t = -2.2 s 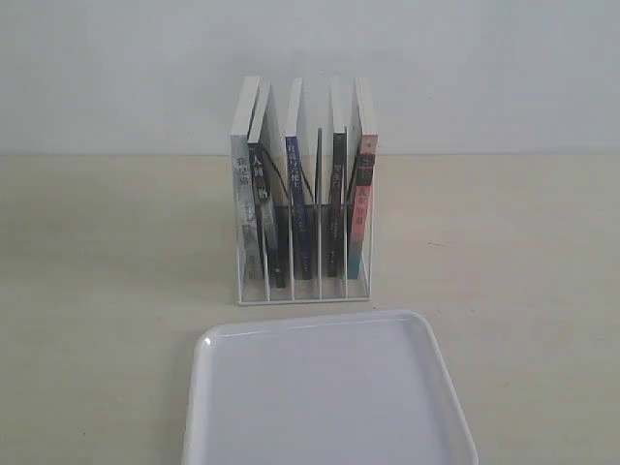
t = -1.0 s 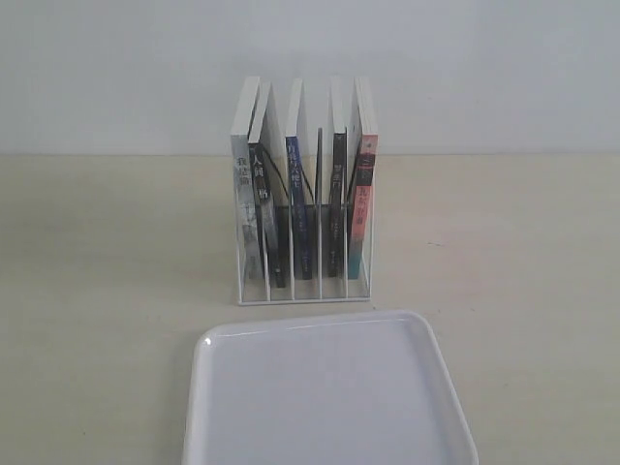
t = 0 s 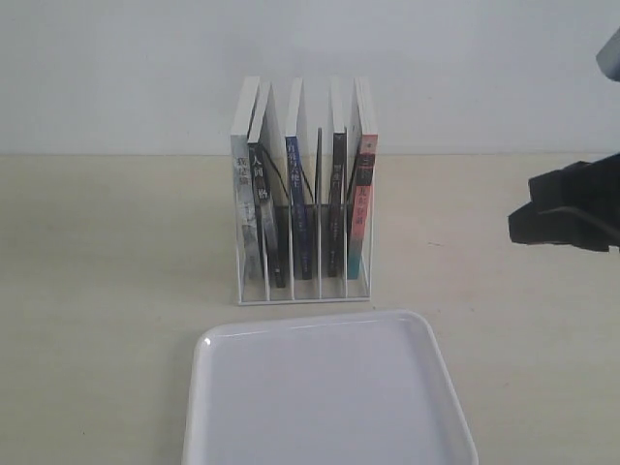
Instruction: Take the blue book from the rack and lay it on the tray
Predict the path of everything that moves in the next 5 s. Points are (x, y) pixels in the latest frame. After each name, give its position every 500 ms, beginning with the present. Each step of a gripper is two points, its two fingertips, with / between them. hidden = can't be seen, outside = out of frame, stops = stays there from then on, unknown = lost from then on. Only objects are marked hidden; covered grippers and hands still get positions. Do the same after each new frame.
red and teal book: (362, 179) (362, 179) (362, 179) (362, 179) (362, 179) (363, 179) (366, 178) (365, 175) (366, 160) (367, 145) (368, 137)
black robot gripper: (511, 237)/(552, 239) (519, 163)/(560, 165) (473, 117)/(512, 114) (393, 107)/(428, 99) (362, 105)/(408, 104) (351, 118)/(393, 120) (357, 128)/(386, 128) (358, 121)/(385, 122) (360, 99)/(389, 100) (363, 76)/(393, 78) (364, 67)/(396, 69)

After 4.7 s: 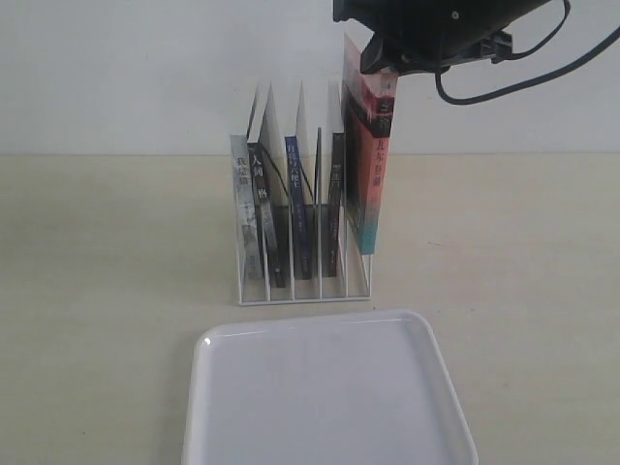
red and teal book: (367, 141) (368, 135) (369, 129) (365, 168) (366, 188) stops
black robot gripper: (363, 72)/(394, 74) (364, 65)/(396, 67) (365, 59)/(398, 61) (357, 101)/(387, 104) (351, 84)/(389, 91) outside outside (271, 77)/(318, 69) (320, 89)/(361, 85) (309, 131)/(350, 127) (326, 140)/(344, 139)

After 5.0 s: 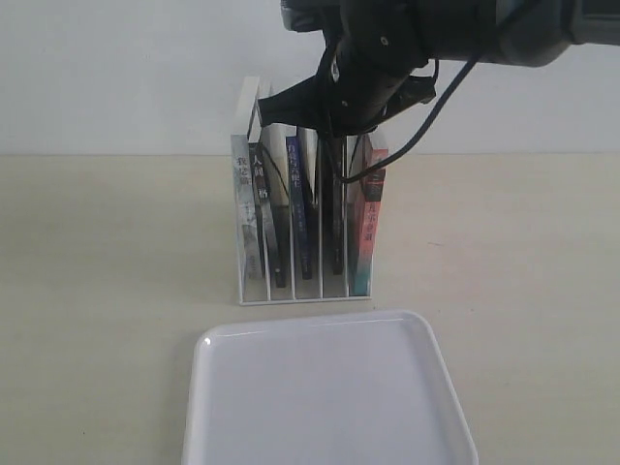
dark brown book: (336, 177) (333, 158) (343, 135) (352, 112) (358, 98) (353, 123) (348, 149) (346, 173) (348, 198) stops
black robot gripper: (327, 140)/(344, 139) (329, 113)/(346, 112) (345, 77)/(362, 76) (360, 40)/(379, 39) (370, 17)/(390, 16) (361, 48)/(380, 47) (351, 78)/(370, 78) (344, 99)/(369, 99) (340, 105)/(379, 105) (303, 115)/(347, 114) (288, 114)/(331, 114)

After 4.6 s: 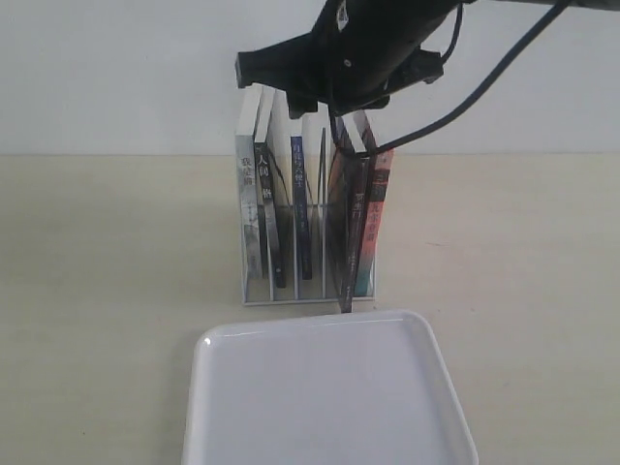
blue book: (302, 180) (302, 180) (302, 180) (302, 180) (308, 179) (313, 158) (322, 95) (362, 39) (384, 56) (408, 84) (430, 162)
black robot gripper: (294, 117)/(338, 115) (287, 114)/(329, 114) (279, 110)/(321, 112) (276, 135)/(315, 137) (292, 139)/(314, 139) (301, 108)/(320, 108) (323, 24)/(342, 23) outside outside outside (437, 52)/(469, 45)

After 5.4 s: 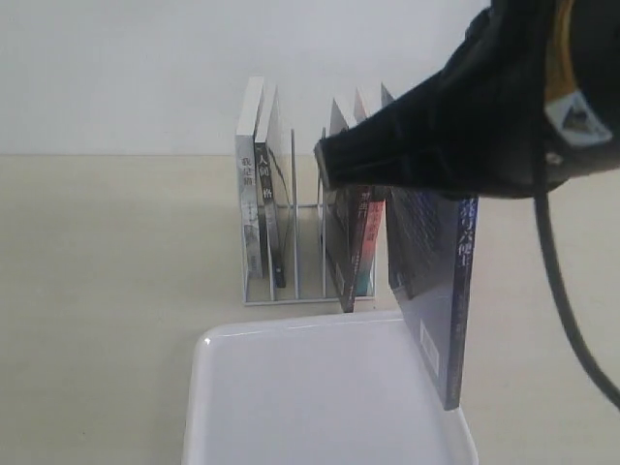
blue book: (432, 250) (429, 273) (421, 297) (403, 316) (378, 331) (340, 373) (324, 392) stops
white tray: (325, 399) (325, 399) (327, 399) (331, 395) (337, 389) stops
black robot gripper: (444, 197)/(468, 195) (430, 253)/(453, 251) (409, 286)/(432, 283) (372, 292)/(394, 286) (327, 291)/(348, 282) (293, 302)/(316, 273) (278, 305)/(297, 265) (319, 327)/(341, 292) (390, 367)/(421, 342) (461, 408)/(501, 392) (492, 424)/(536, 412)

